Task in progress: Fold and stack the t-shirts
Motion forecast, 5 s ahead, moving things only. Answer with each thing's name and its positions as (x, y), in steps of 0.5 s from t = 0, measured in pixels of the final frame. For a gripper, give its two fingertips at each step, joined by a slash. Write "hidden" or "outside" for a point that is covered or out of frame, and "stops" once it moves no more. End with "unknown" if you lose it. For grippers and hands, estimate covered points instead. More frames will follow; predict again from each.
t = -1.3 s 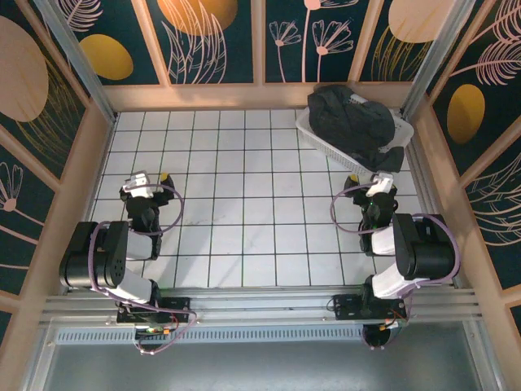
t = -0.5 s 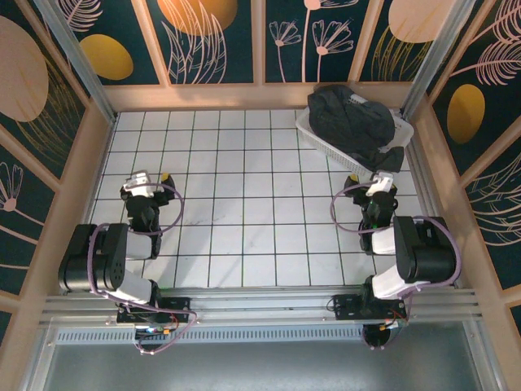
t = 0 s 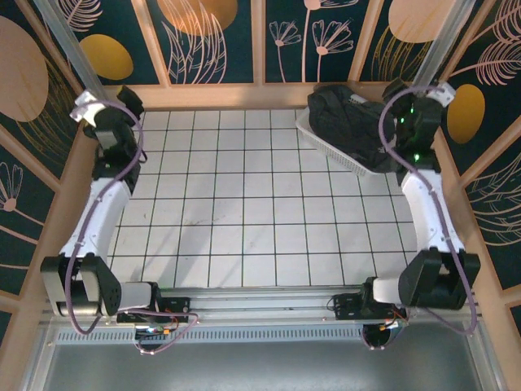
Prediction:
dark gray t-shirt: (353, 125) (353, 125) (353, 125) (355, 121) (365, 96) (303, 110) (234, 186) (234, 186) (234, 186) (234, 186) (235, 191)
white plastic basket: (354, 130) (354, 130) (354, 130) (354, 130) (354, 130) (354, 130) (354, 130) (354, 130) (376, 127) stops
left gripper: (91, 106)/(121, 86) (138, 118)/(161, 101) (184, 130)/(200, 115) (220, 139)/(231, 126) (213, 135)/(224, 121) (190, 126)/(204, 112) (167, 153)/(186, 140) (195, 209)/(208, 194) (189, 182)/(204, 169) (200, 195)/(209, 187) (204, 203)/(217, 195)
right gripper: (397, 80)/(430, 94) (378, 100)/(402, 112) (358, 121)/(374, 131) (349, 125)/(357, 132) (379, 59)/(383, 61) (285, 51)/(287, 54) (200, 156)/(203, 166) (291, 126)/(294, 137) (316, 125)/(322, 140) (288, 141)/(293, 154) (284, 150)/(287, 162)

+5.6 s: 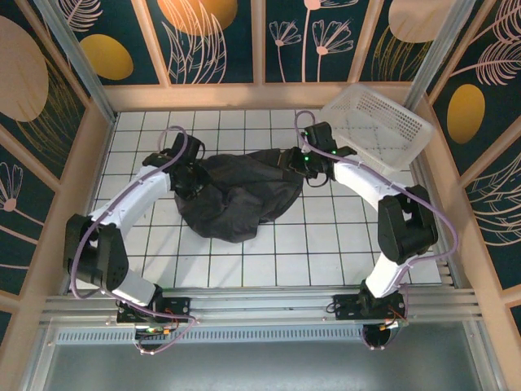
dark gray t-shirt: (235, 192) (235, 192) (235, 192) (235, 192) (235, 192) (235, 192) (235, 192) (235, 191) (233, 189) (232, 188) (228, 167)
left gripper: (191, 196)/(204, 187) (205, 209)/(223, 196) (204, 209)/(222, 196) (202, 210)/(220, 196) (201, 210)/(219, 195) (209, 209)/(222, 198) (212, 205)/(221, 198) (198, 187)/(201, 184) (176, 186)/(179, 183) (164, 183)/(166, 181) (145, 127)/(147, 125)
right gripper: (281, 155)/(279, 167) (282, 160)/(281, 171) (271, 170)/(271, 181) (260, 180)/(261, 190) (249, 190)/(252, 200) (250, 191)/(252, 200) (251, 190)/(253, 199) (250, 182)/(252, 191) (269, 192)/(281, 203) (280, 197)/(292, 206) (300, 147)/(303, 150)

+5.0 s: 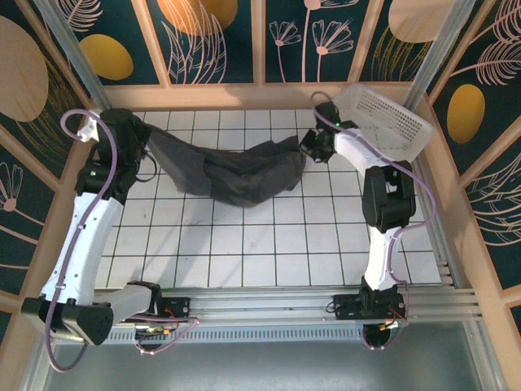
dark gray t-shirt: (228, 167) (228, 156) (218, 194) (217, 198) (217, 194) (218, 173) (221, 156) (221, 160) (227, 175) (233, 191) (233, 191)
left gripper: (145, 127)/(147, 125) (138, 125)/(141, 122) (143, 140)/(146, 138) (160, 144)/(163, 141) (159, 141)/(162, 139) (154, 124)/(157, 121) (147, 110)/(149, 107) (139, 120)/(141, 117) (153, 145)/(155, 143) (167, 170)/(169, 168) (167, 171)/(169, 169)
right gripper: (300, 147)/(303, 150) (320, 135)/(322, 138) (316, 137)/(317, 150) (261, 199)/(263, 211) (266, 204)/(268, 215) (283, 167)/(284, 172) (296, 141)/(297, 145) (308, 154)/(308, 159) (304, 177)/(305, 186) (300, 200)/(301, 213) (300, 220)/(303, 224)

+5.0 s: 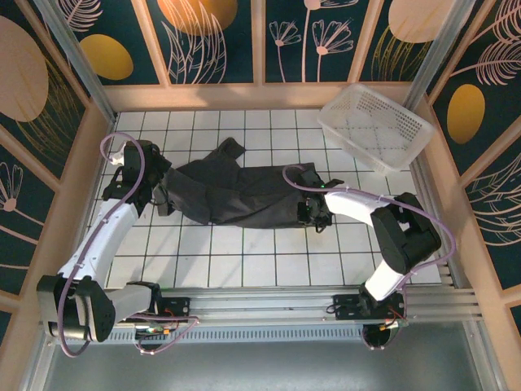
dark gray t-shirt: (233, 191) (231, 182) (241, 123) (232, 122) (222, 121) (216, 124) (220, 141) (213, 160) (206, 160) stops
left gripper: (167, 171)/(169, 169) (164, 152)/(166, 150) (137, 69)/(139, 67) (107, 66)/(110, 64) (77, 63)/(80, 61) (44, 67)/(48, 65) (73, 77)/(77, 74) (151, 105)/(161, 97) (149, 184)/(162, 174) (148, 196)/(161, 186) (150, 195)/(163, 183)
right gripper: (300, 220)/(303, 224) (295, 178)/(296, 181) (336, 79)/(338, 82) (351, 68)/(353, 70) (366, 56)/(369, 58) (382, 54)/(385, 55) (363, 63)/(367, 69) (309, 98)/(317, 110) (296, 157)/(302, 168) (292, 182)/(300, 191) (293, 191)/(296, 194)

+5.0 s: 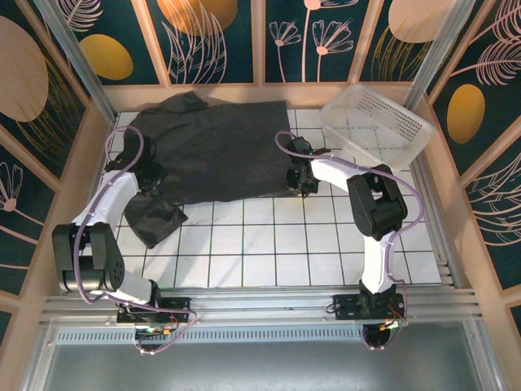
dark gray t-shirt: (206, 160) (227, 169) (228, 171) (230, 174) (231, 177) (233, 179) (234, 172) (234, 166) (234, 162) stops
left gripper: (150, 195)/(163, 183) (140, 197)/(155, 185) (145, 234)/(161, 220) (149, 247)/(161, 237) (153, 260)/(160, 254) (157, 262)/(160, 259) (161, 219)/(164, 216) (165, 176)/(169, 174) (165, 156)/(171, 152) (161, 151)/(172, 145) (153, 159)/(168, 150)
right gripper: (293, 191)/(296, 194) (322, 203)/(326, 205) (326, 205)/(330, 208) (328, 214)/(331, 216) (330, 223)/(333, 225) (331, 225)/(334, 227) (327, 204)/(331, 207) (324, 183)/(328, 187) (322, 170)/(330, 177) (322, 162)/(334, 175) (323, 163)/(339, 179)

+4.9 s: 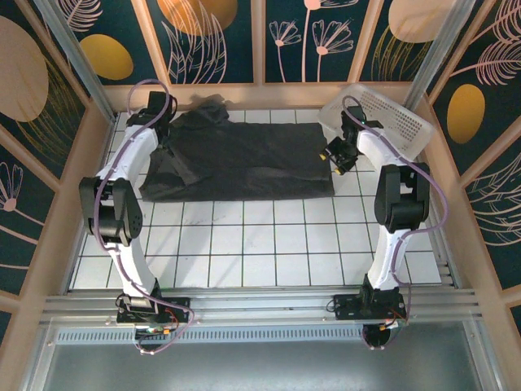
dark gray t-shirt: (234, 158) (234, 158) (234, 158) (233, 156) (233, 146) (232, 153) (235, 183) (237, 189) stops
left gripper: (159, 147)/(173, 139) (129, 204)/(146, 192) (138, 200)/(147, 194) (144, 191)/(148, 188) (141, 164)/(145, 162) (138, 174)/(141, 171) (141, 230)/(146, 226) (136, 242)/(149, 232) (174, 189)/(187, 180) (194, 184)/(208, 177) (197, 184)/(207, 179)
right gripper: (322, 156)/(338, 173) (327, 189)/(346, 203) (327, 191)/(338, 199) (326, 185)/(330, 188) (325, 158)/(328, 162) (330, 174)/(334, 177) (336, 217)/(342, 221) (338, 221)/(352, 231) (305, 180)/(308, 191) (294, 168)/(293, 179) (299, 174)/(298, 184)

